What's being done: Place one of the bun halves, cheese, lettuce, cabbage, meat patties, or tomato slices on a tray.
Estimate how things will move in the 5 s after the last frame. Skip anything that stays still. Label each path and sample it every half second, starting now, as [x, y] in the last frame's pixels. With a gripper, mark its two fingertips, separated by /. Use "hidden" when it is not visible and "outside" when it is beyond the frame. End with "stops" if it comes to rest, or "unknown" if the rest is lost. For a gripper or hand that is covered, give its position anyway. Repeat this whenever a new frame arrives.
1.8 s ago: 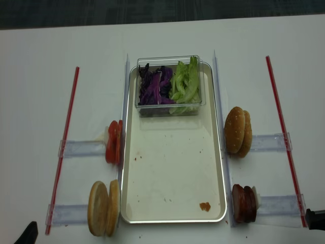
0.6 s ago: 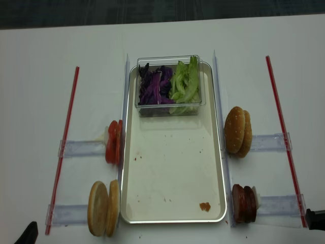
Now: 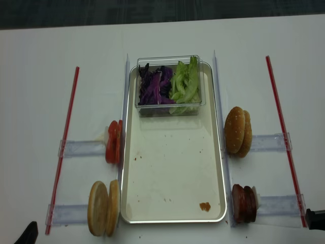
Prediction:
left gripper: [32, 222]/[36, 223] [32, 222]/[36, 223] [32, 222]/[36, 223] [32, 222]/[36, 223] [32, 222]/[36, 223] [32, 222]/[36, 223] [32, 222]/[36, 223] [32, 223]/[36, 224] [34, 233]/[38, 234] [41, 216]/[46, 217] [52, 193]/[56, 195]

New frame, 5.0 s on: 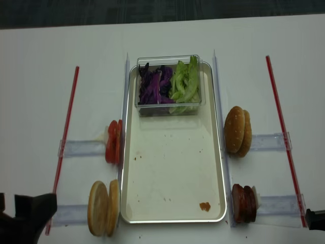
left gripper: [51, 194]/[55, 196] [59, 175]/[62, 178] [70, 179]/[73, 185] [87, 198]/[90, 207] [103, 204]/[107, 215] [101, 206]/[113, 215] [100, 208]/[120, 215] [99, 209]/[126, 214] [99, 209]/[127, 213] [101, 209]/[122, 212] [102, 209]/[117, 212]

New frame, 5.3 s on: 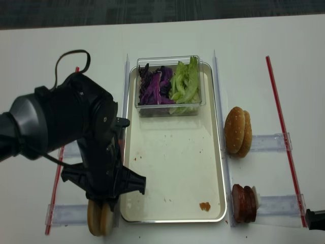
plain bottom bun half: [107, 209] [106, 209] [113, 202] [119, 195] [132, 185] [148, 176] [159, 171] [161, 160] [171, 165] stops
left gripper: [102, 208]/[113, 210] [100, 207]/[111, 210] [105, 199]/[116, 202] [109, 191]/[120, 195] [121, 181]/[132, 184] [137, 173]/[147, 176] [149, 169]/[159, 172] [150, 159]/[159, 161] [159, 165]/[169, 167] stops

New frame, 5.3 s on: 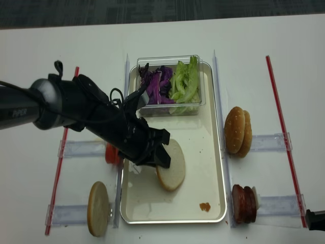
plain bottom bun half: [171, 165] [169, 165] [168, 165] [168, 166] [168, 165] [167, 164] [162, 170] stops
left gripper: [158, 166]/[168, 168] [156, 167]/[170, 166] [155, 169]/[171, 165] [154, 170]/[172, 165] [154, 167]/[170, 164] [148, 164]/[164, 161] [143, 164]/[159, 163] [135, 147]/[153, 151] [134, 123]/[156, 127] [97, 117]/[121, 118] [63, 114]/[87, 113]

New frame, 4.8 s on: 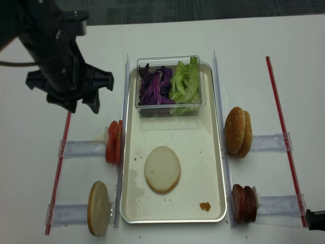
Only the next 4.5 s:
left gripper: [73, 112]/[96, 113] [42, 116]/[67, 115] [35, 148]/[49, 146] [25, 175]/[33, 179] [21, 211]/[27, 213] [12, 217]/[27, 218] [4, 222]/[27, 222] [5, 223]/[26, 223] [14, 221]/[25, 221] [21, 220]/[24, 220]

